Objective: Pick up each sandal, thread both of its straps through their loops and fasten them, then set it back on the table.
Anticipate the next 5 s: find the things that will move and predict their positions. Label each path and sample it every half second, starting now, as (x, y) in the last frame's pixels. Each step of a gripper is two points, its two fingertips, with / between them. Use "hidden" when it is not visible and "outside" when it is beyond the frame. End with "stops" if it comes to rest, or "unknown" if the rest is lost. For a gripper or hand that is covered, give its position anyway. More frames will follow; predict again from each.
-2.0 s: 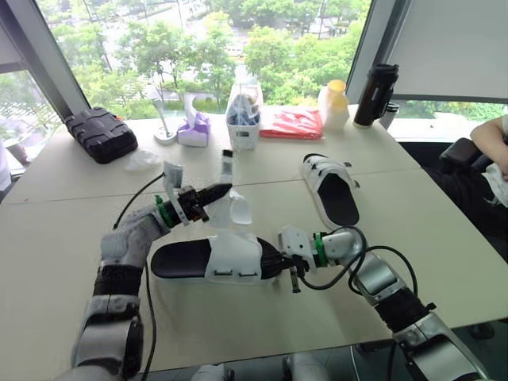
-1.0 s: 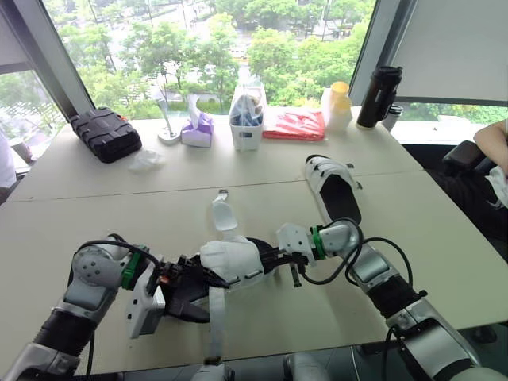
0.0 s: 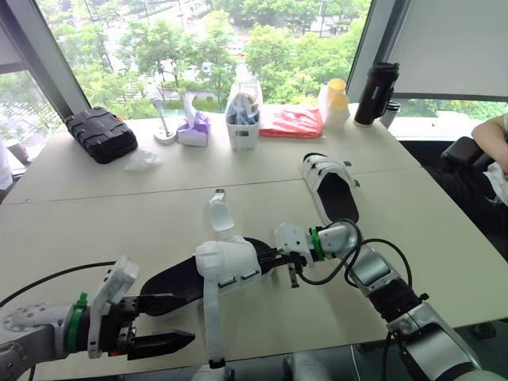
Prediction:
left gripper: (187, 300)/(195, 337) (191, 321)/(205, 346) (193, 304)/(210, 328) (201, 312)/(214, 335) (210, 316)/(220, 333) (217, 294)/(224, 306) (223, 267)/(228, 275) (229, 240)/(232, 243) (230, 238)/(232, 239) (227, 246)/(229, 247) (225, 257)/(227, 261)

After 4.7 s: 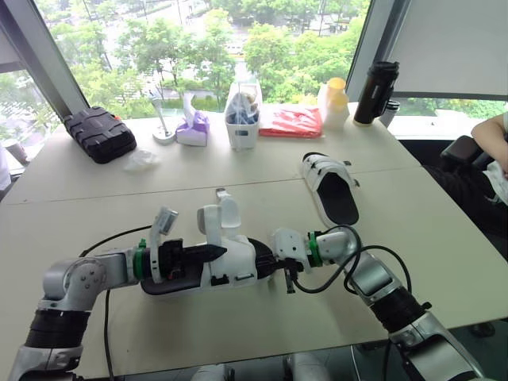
white sandal with black footbed: (210, 264) (210, 264) (210, 264) (210, 264) (210, 262) (210, 260) (210, 260) (209, 267) (210, 261) (212, 251) (214, 241)
left gripper: (225, 249)/(228, 251) (224, 263)/(226, 268) (223, 276)/(225, 286) (222, 290)/(224, 303) (220, 288)/(229, 312) (217, 290)/(233, 321) (216, 336)/(219, 345) (212, 334)/(212, 338) (214, 294)/(214, 298) (218, 247)/(219, 250) (224, 206)/(225, 209)
right gripper: (255, 261)/(256, 268) (255, 261)/(256, 268) (254, 261)/(256, 268) (254, 261)/(256, 268) (254, 262)/(255, 268) (253, 262)/(255, 268) (253, 263)/(254, 269) (251, 263)/(253, 269) (249, 263)/(250, 269) (246, 263)/(247, 270) (243, 263)/(245, 270)

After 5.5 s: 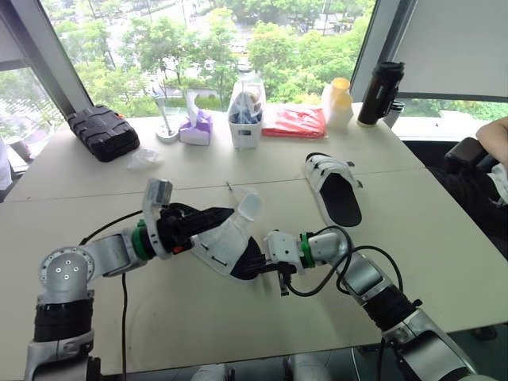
white sandal with black footbed: (214, 241) (212, 242) (211, 242) (212, 242) (214, 240) (212, 242) (204, 249) (197, 262) stops
left gripper: (233, 209)/(235, 211) (199, 205)/(202, 207) (173, 228)/(185, 238) (173, 231)/(182, 238) (178, 221)/(186, 230) (190, 225)/(191, 230) (191, 241)/(190, 245) (184, 265)/(183, 270) (173, 271)/(172, 283) (183, 251)/(177, 294) (184, 261)/(172, 306)

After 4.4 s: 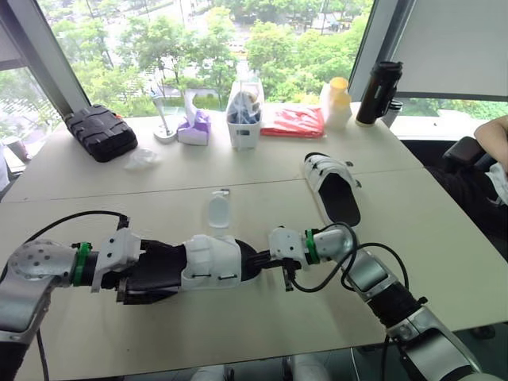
left gripper: (183, 248)/(178, 292) (184, 259)/(173, 304) (185, 269)/(168, 316) (185, 275)/(166, 323) (183, 275)/(167, 322) (181, 275)/(168, 322) (178, 278)/(168, 315) (172, 283)/(166, 300) (176, 272)/(173, 275) (188, 248)/(184, 250) (190, 244)/(187, 247)

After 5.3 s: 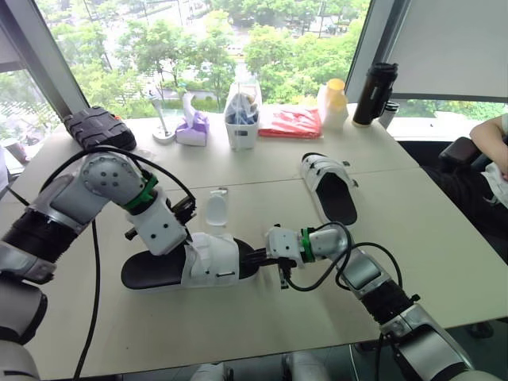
left gripper: (193, 241)/(189, 244) (198, 217)/(184, 240) (203, 204)/(187, 233) (207, 208)/(201, 223) (210, 213)/(213, 216) (211, 217)/(214, 219) (206, 206)/(208, 208) (207, 201)/(210, 204) (208, 197)/(211, 199) (210, 201)/(215, 206) (210, 207)/(221, 217)

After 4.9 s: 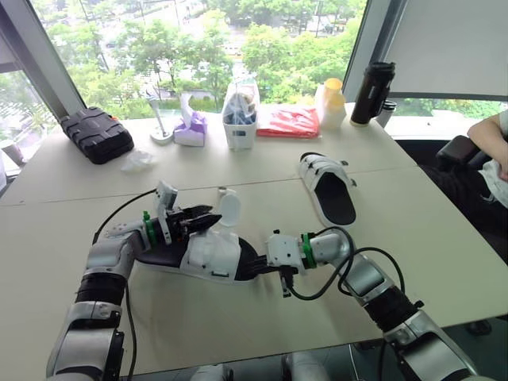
white sandal with black footbed: (196, 254) (195, 254) (196, 253) (197, 252) (199, 251) (198, 256) (196, 263) (194, 270) stops
left gripper: (213, 207)/(222, 216) (198, 206)/(214, 221) (183, 213)/(199, 229) (171, 212)/(185, 230) (180, 212)/(192, 229) (182, 223)/(190, 237) (177, 222)/(187, 237) (172, 220)/(183, 237) (187, 218)/(196, 231) (214, 214)/(219, 220) (234, 191)/(237, 193)
right gripper: (244, 265)/(245, 271) (242, 266)/(244, 272) (242, 266)/(244, 272) (242, 265)/(244, 271) (240, 260)/(241, 266) (236, 256)/(238, 262) (236, 258)/(237, 264) (235, 260)/(237, 267) stops

